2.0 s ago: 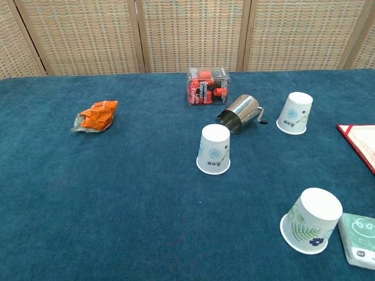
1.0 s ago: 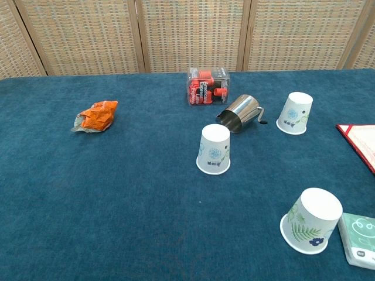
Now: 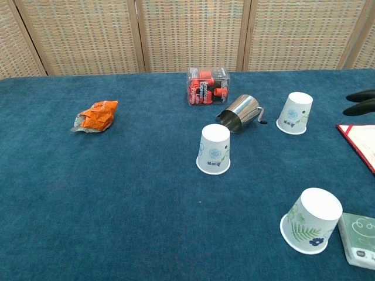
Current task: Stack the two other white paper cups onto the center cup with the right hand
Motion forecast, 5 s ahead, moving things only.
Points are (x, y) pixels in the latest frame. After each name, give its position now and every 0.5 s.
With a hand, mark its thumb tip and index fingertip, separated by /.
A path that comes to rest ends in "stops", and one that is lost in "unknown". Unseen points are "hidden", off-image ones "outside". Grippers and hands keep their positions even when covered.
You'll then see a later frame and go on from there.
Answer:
white paper cup with green fern print: (311, 221) (311, 221) (311, 221) (311, 221) (311, 221) (310, 220) (307, 200) (303, 155) (268, 125) (240, 114) (226, 121)
right robot hand: (374, 196)/(344, 113) (374, 220)/(321, 137) (359, 232)/(308, 163) (350, 237)/(301, 174) (334, 237)/(289, 180) (324, 234)/(293, 189) (321, 213)/(297, 173) (316, 168)/(294, 128) (279, 137)/(259, 99) (247, 123)/(230, 91) (231, 129)/(215, 100)

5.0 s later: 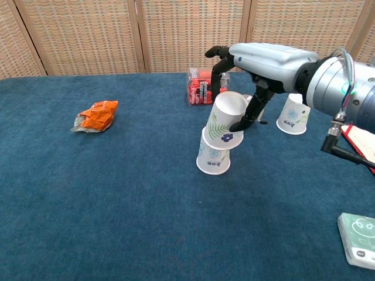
white paper cup with green fern print: (226, 121) (216, 123) (215, 142) (214, 146) stops
white paper cup with blue flower print: (295, 114) (295, 114) (295, 114) (295, 114) (295, 114) (295, 114) (295, 114) (295, 114) (295, 112) (294, 99) (289, 72)
right robot hand: (231, 129)/(215, 100) (221, 131)/(206, 102) (224, 130)/(199, 95) (260, 92)/(239, 53) (295, 83)/(277, 50) (297, 98)/(281, 69) (301, 107)/(286, 79) (303, 115)/(290, 90) (301, 116)/(292, 94) (300, 103)/(291, 80) (298, 79)/(286, 49)

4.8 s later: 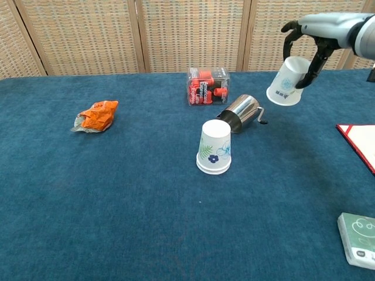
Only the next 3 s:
white paper cup with blue flower print: (289, 81) (288, 58) (257, 98) (238, 107) (223, 115) (216, 125) (215, 136)
right robot hand: (296, 87)/(287, 61) (301, 67)/(284, 32) (270, 108)/(251, 73) (250, 116)/(233, 83) (234, 123)/(217, 92) (226, 129)/(206, 97) (224, 133)/(199, 97)

